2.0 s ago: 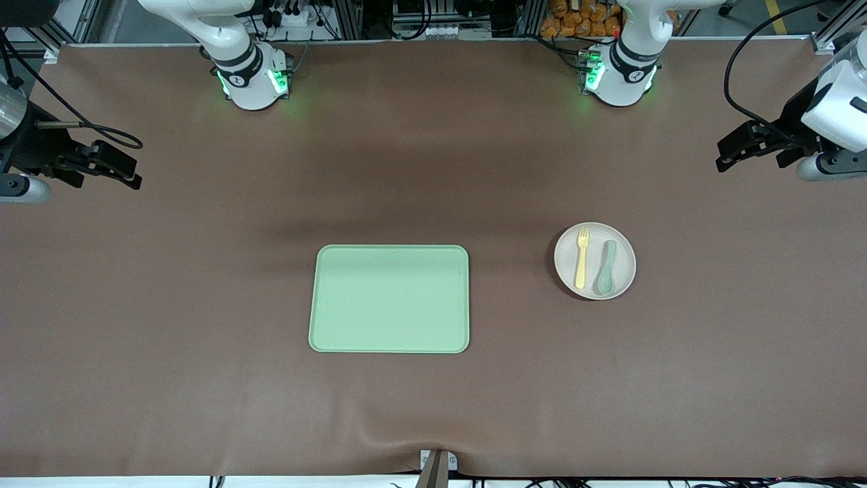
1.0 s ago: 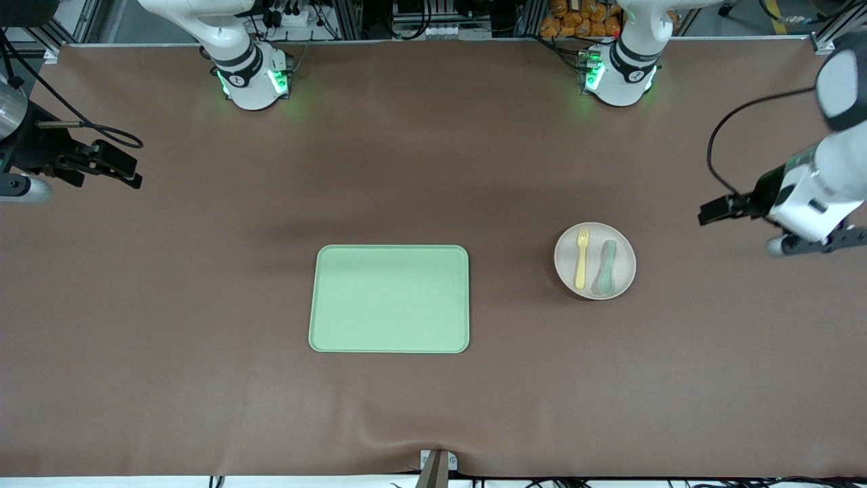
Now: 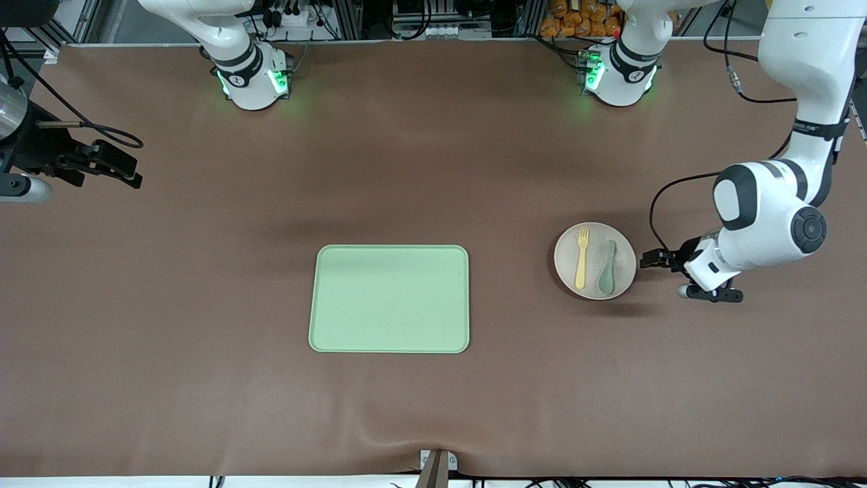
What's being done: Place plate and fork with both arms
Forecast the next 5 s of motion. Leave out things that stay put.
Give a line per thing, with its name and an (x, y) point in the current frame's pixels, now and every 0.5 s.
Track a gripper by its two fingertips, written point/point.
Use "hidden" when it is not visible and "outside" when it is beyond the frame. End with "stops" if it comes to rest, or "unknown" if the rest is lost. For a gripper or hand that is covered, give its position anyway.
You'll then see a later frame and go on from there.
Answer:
round beige plate: (595, 260) (595, 260) (595, 260) (595, 260) (594, 260) (592, 260) (588, 263) (583, 269) (563, 275) (509, 282) (452, 289)
yellow fork: (581, 258) (581, 258) (581, 258) (581, 258) (581, 258) (579, 258) (576, 260) (571, 266) (551, 272) (497, 280) (440, 287)
grey-green spoon: (607, 267) (607, 267) (607, 267) (607, 267) (606, 267) (605, 268) (602, 271) (598, 277) (578, 283) (525, 289) (469, 293)
robot's left gripper: (642, 265)/(670, 268) (625, 261)/(646, 265) (624, 262)/(640, 266) (624, 264)/(635, 267) (627, 265)/(629, 266) (627, 266)/(628, 266) (624, 267)/(625, 267) (625, 273)/(626, 273) (611, 280)/(612, 281) (556, 288)/(557, 288) (494, 285)/(496, 285)

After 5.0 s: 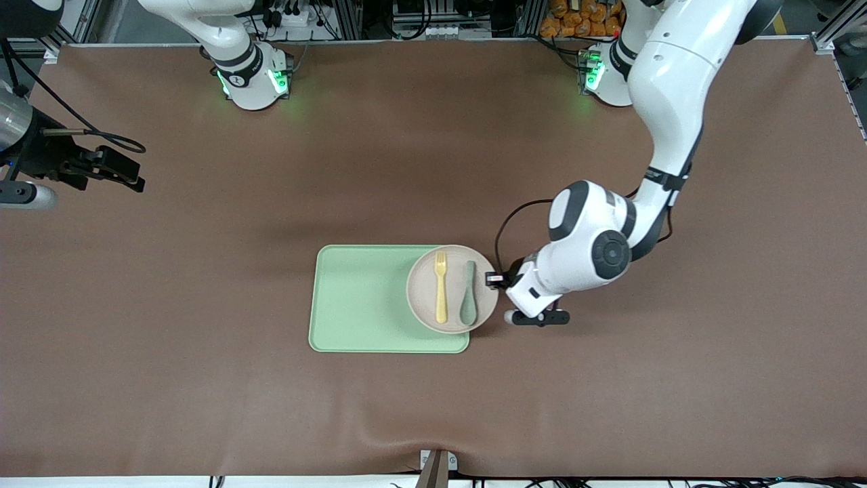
round beige plate: (452, 289) (418, 291) stops
yellow fork: (440, 287) (408, 290) stops
grey-green spoon: (469, 293) (435, 295) stops
robot's left gripper: (494, 285)/(496, 285) (455, 284)/(457, 284) (449, 287)/(451, 287) (451, 288)/(452, 288) (443, 291)/(459, 289) (455, 302)/(490, 297) (529, 302)/(567, 294) (619, 278)/(660, 268) (660, 247)/(706, 238) (678, 226)/(727, 217) (697, 221)/(748, 212)
robot's right gripper: (88, 185)/(141, 187) (92, 192)/(143, 195) (98, 198)/(148, 201) (104, 203)/(153, 205) (117, 214)/(165, 217) (162, 256)/(209, 255) (224, 288)/(268, 285) (280, 304)/(321, 302) (331, 305)/(365, 304) (370, 301)/(395, 300) (392, 294)/(413, 293)

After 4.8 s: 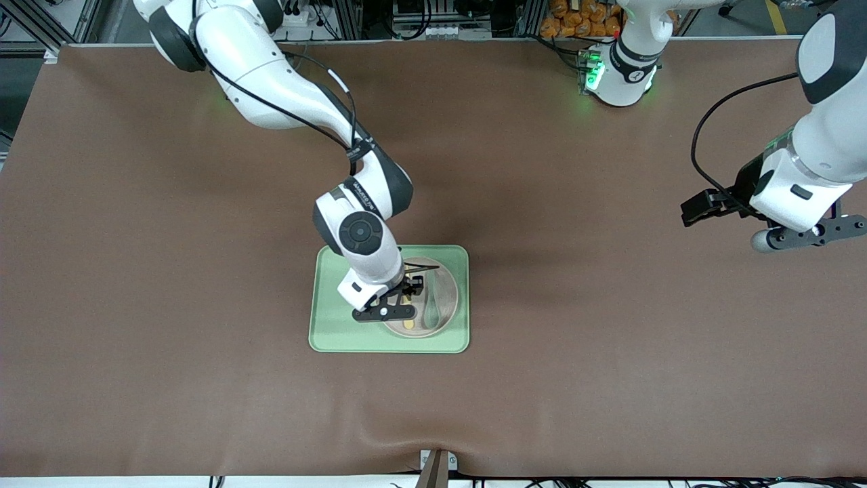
yellow fork: (406, 296) (406, 296) (406, 296) (406, 296) (404, 298) (384, 306) (354, 309) (346, 305) stops
robot's left gripper: (686, 222)/(737, 213) (699, 219)/(751, 211) (702, 216)/(755, 208) (706, 213)/(760, 206) (743, 193)/(801, 187) (745, 193)/(803, 186) stops
robot's right gripper: (386, 298)/(408, 296) (396, 293)/(412, 291) (394, 293)/(410, 291) (396, 294)/(409, 292) (400, 296)/(406, 296) (383, 305)/(389, 305) (347, 307)/(352, 307) (342, 299)/(347, 299) (336, 298)/(354, 299) (298, 297)/(336, 300) (212, 271)/(256, 278)

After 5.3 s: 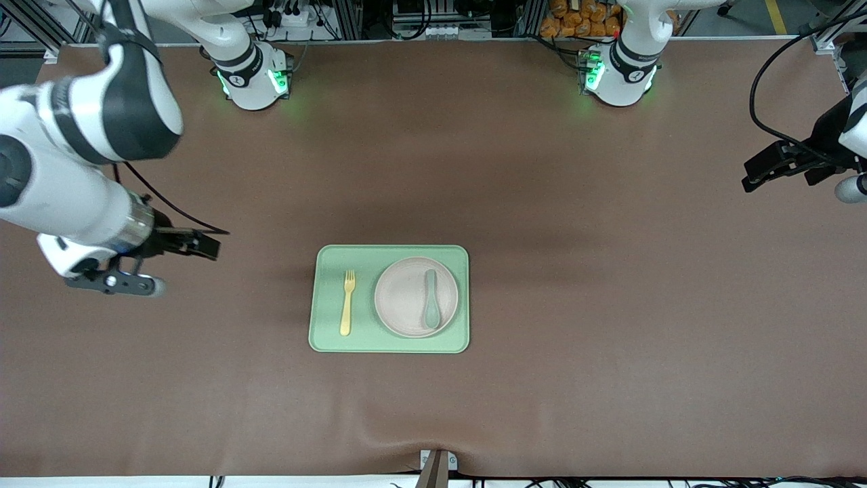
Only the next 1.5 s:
robot's right gripper: (165, 249)/(213, 255) (84, 208)/(136, 209) (78, 194)/(131, 193) (58, 188)/(114, 186)

